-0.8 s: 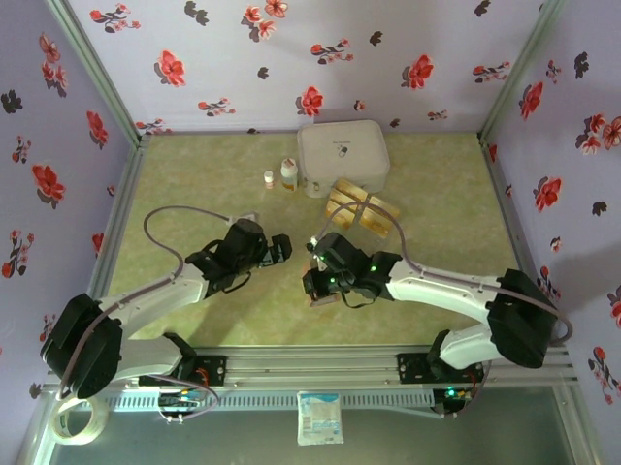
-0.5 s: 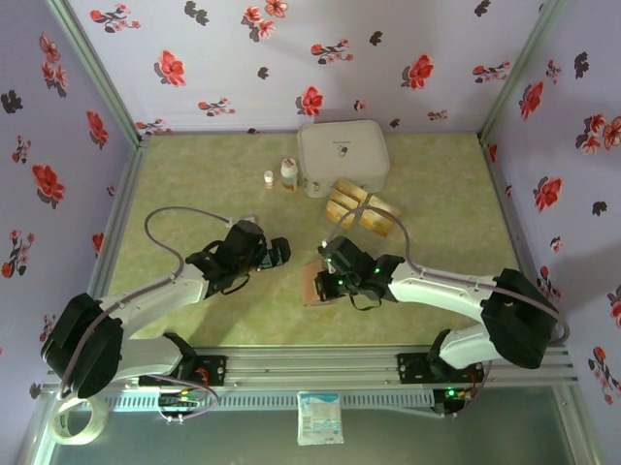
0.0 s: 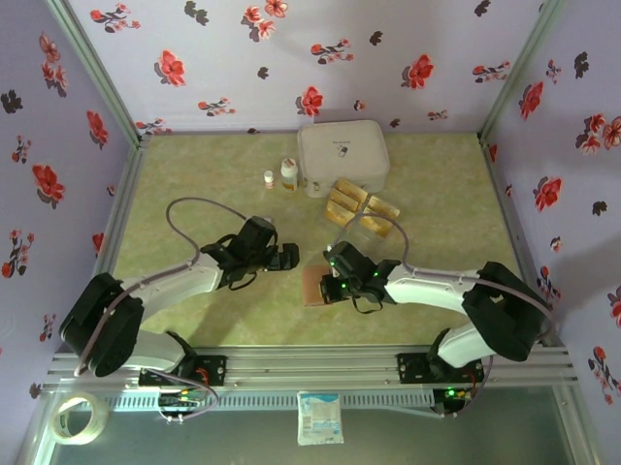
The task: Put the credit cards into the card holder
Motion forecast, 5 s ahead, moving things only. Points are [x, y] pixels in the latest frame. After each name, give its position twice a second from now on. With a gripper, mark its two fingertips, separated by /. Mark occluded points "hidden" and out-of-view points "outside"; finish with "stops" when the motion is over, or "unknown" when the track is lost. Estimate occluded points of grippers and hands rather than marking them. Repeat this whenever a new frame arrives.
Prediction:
robot's left gripper: [261, 255]/[293, 253] [272, 259]/[304, 267] [276, 259]/[307, 268] [274, 263]/[305, 271] [274, 262]/[305, 271] [274, 262]/[305, 271] [274, 263]/[306, 271] [274, 263]/[305, 271] [274, 263]/[306, 271] [273, 263]/[305, 271] [268, 265]/[300, 272]
robot's right gripper: [325, 289]/[325, 289] [322, 289]/[322, 289] [322, 289]/[322, 289] [328, 272]/[341, 271] [338, 270]/[348, 269] [339, 273]/[346, 272] [339, 273]/[344, 272] [336, 273]/[336, 273] [326, 272]/[326, 272] [320, 276]/[320, 276] [318, 279]/[318, 279]

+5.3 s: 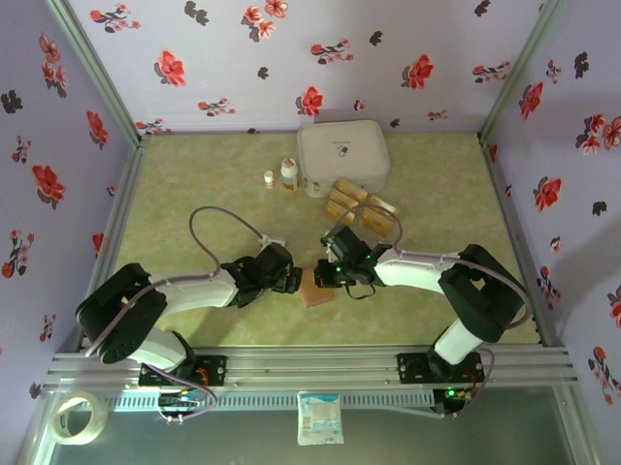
brown leather card holder: [315, 286] [315, 286] [315, 286] [315, 286] [316, 286] [315, 286] [321, 284] [326, 283] stops
robot's left gripper: [262, 265]/[294, 272] [261, 267]/[294, 274] [265, 266]/[297, 273] [265, 266]/[297, 273] [265, 266]/[297, 273] [265, 266]/[297, 273] [265, 266]/[297, 273] [266, 264]/[298, 272] [266, 224]/[300, 231] [215, 200]/[253, 201] [149, 218]/[187, 212]
robot's right gripper: [318, 279]/[318, 279] [318, 279]/[318, 279] [318, 276]/[318, 276] [317, 277]/[317, 277] [317, 279]/[317, 279] [318, 281]/[318, 281] [317, 281]/[317, 281] [309, 279]/[319, 280] [323, 254]/[352, 257] [404, 214]/[441, 226] [465, 219]/[496, 240]

